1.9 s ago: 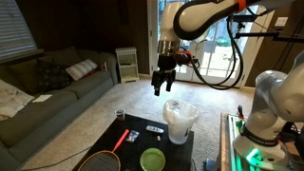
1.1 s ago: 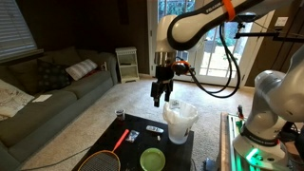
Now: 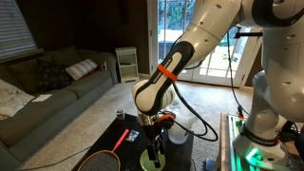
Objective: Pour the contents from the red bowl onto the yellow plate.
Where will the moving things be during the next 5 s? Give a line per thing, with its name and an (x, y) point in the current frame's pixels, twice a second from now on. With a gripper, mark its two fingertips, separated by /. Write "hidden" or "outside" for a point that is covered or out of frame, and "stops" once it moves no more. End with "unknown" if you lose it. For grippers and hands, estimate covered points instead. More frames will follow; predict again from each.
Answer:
gripper: (164, 155)/(159, 167) outside outside outside outside outside outside (165, 169)/outside outside outside outside

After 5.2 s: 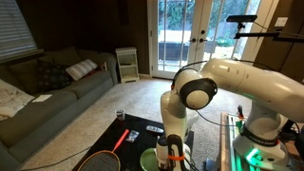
red bowl: hidden hidden (152, 169) (153, 158) (155, 152) (156, 152) (158, 151) hidden hidden hidden hidden
pale snack pieces: hidden hidden hidden (152, 161) (156, 154) (157, 154) (159, 152) hidden hidden hidden hidden
gripper: outside outside (154, 165)/(154, 165) (156, 148)/(156, 149) (159, 142)/(158, 142) (159, 142)/(159, 142) (161, 139)/(161, 139) (159, 139)/(159, 139) (155, 140)/(155, 140) (156, 140)/(156, 140) (157, 138)/(157, 138)

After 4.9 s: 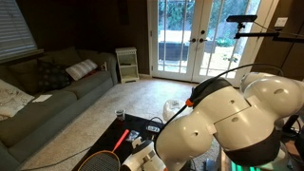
gripper: (158, 138)/(158, 139) (154, 136)/(154, 136) (149, 138)/(150, 139) (145, 139)/(145, 140) (144, 140)/(144, 141) (145, 139)/(145, 140) (146, 137)/(146, 137) (145, 135)/(146, 136) (145, 135)/(145, 135) (145, 134)/(145, 134) (146, 137)/(146, 138)

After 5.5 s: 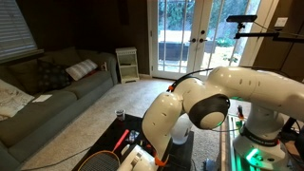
red bowl: hidden hidden (148, 163) (147, 166) (149, 169) hidden hidden hidden hidden hidden hidden
gripper: (147, 142)/(147, 143) (149, 144)/(149, 144) (149, 150)/(149, 151) (147, 156)/(147, 156) (147, 164)/(147, 165) outside outside outside outside outside (139, 164)/outside

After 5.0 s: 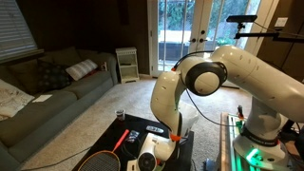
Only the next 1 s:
gripper: (139, 164)/outside (143, 152)/(148, 166) (146, 147)/(146, 162)

